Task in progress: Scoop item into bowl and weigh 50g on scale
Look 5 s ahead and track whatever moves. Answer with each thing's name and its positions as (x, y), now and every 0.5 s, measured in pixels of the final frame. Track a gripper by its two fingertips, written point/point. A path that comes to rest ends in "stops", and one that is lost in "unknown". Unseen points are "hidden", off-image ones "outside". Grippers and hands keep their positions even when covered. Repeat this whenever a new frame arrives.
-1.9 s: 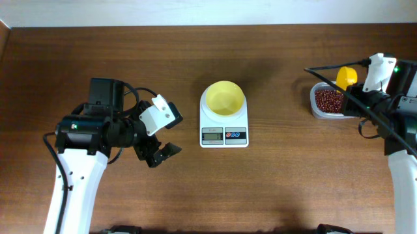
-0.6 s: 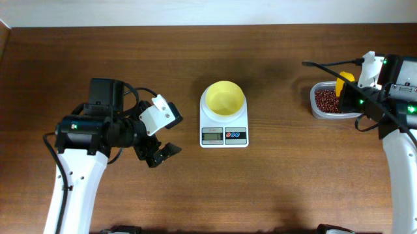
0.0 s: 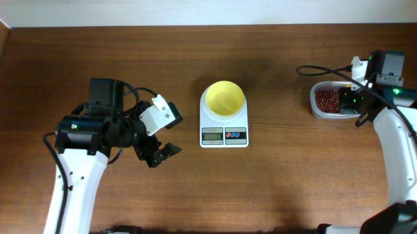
yellow scoop: hidden hidden (335, 105) (335, 104) (334, 103) (331, 103) (333, 104) (338, 103) (339, 102) (345, 101) (344, 95)
robot's right gripper: (351, 100)/(351, 100) (346, 103)/(347, 103) (334, 103)/(334, 103) (336, 105)/(336, 105) (333, 104)/(333, 104) (329, 106)/(329, 107) (336, 110)/(336, 110) (343, 109)/(343, 109) (346, 108)/(346, 108) (351, 107)/(351, 107) (352, 102)/(352, 103)

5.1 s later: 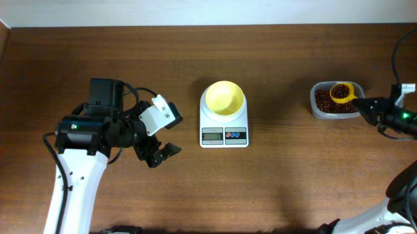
yellow scoop: (344, 94) (319, 84) (274, 87) (255, 89) (241, 89) (242, 85) (242, 82) (238, 84) (233, 86) stops
robot's right gripper: (352, 101)/(352, 101) (329, 93)/(329, 93) (287, 94)/(287, 94) (263, 95)/(263, 95) (254, 95)/(254, 95) (255, 92)/(255, 92) (255, 89)/(255, 89) (255, 89)/(255, 89) (245, 93)/(245, 93) stops

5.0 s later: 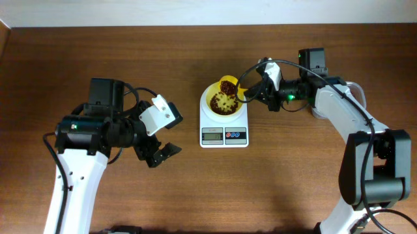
yellow scoop: (231, 86) (232, 85) (232, 84) (232, 83) (231, 83) (232, 85) (231, 83) (232, 80) (232, 78) (231, 78) (259, 54)
robot's right gripper: (245, 93)/(245, 93) (246, 93)/(246, 92) (246, 91)/(246, 91) (245, 89)/(245, 89) (246, 90)/(246, 90) (246, 92)/(246, 92) (246, 89)/(246, 89) (247, 86)/(247, 86) (246, 85)/(246, 85) (243, 85)/(243, 85) (247, 75)/(247, 75)

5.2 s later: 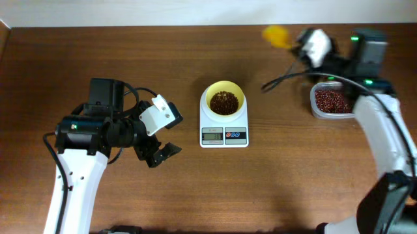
yellow scoop: (279, 38) (340, 86) (342, 92) (345, 98) (349, 94) (332, 79) (265, 76) (238, 79) (234, 80) stops
robot's right gripper: (291, 49)/(291, 49) (348, 98)/(348, 98) (343, 109)/(344, 109) (348, 106)/(348, 106) (355, 103)/(355, 103) (338, 89)/(338, 89) (273, 83)/(273, 83) (247, 89)/(247, 89) stops

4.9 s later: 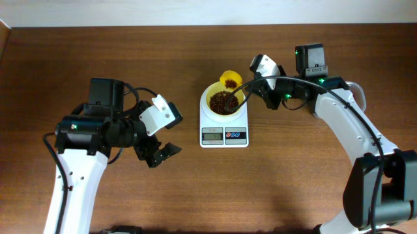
yellow scoop: (233, 81) (233, 82) (233, 83) (235, 83) (235, 83) (234, 82) (234, 81) (248, 79) (310, 93) (340, 100) (348, 100)
robot's right gripper: (247, 88)/(247, 88) (246, 89)/(246, 89) (246, 91)/(247, 90) (246, 89)/(246, 89) (246, 89)/(247, 89) (246, 89)/(246, 88) (247, 88)/(247, 88) (260, 80)/(260, 80) (343, 102)/(343, 102) (330, 108)/(330, 108) (353, 108)/(353, 108)

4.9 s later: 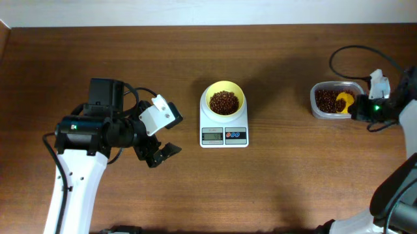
yellow scoop: (346, 103) (326, 90) (267, 83) (237, 83) (235, 80) (234, 80) (234, 82) (265, 71) (300, 74) (335, 80) (339, 100)
robot's right gripper: (349, 110)/(349, 110) (350, 96)/(350, 96) (266, 92)/(266, 92) (249, 91)/(249, 91) (249, 87)/(249, 87) (247, 89)/(247, 89) (247, 89)/(247, 89) (267, 81)/(267, 81) (342, 94)/(342, 94) (365, 96)/(365, 96) (357, 99)/(357, 99)

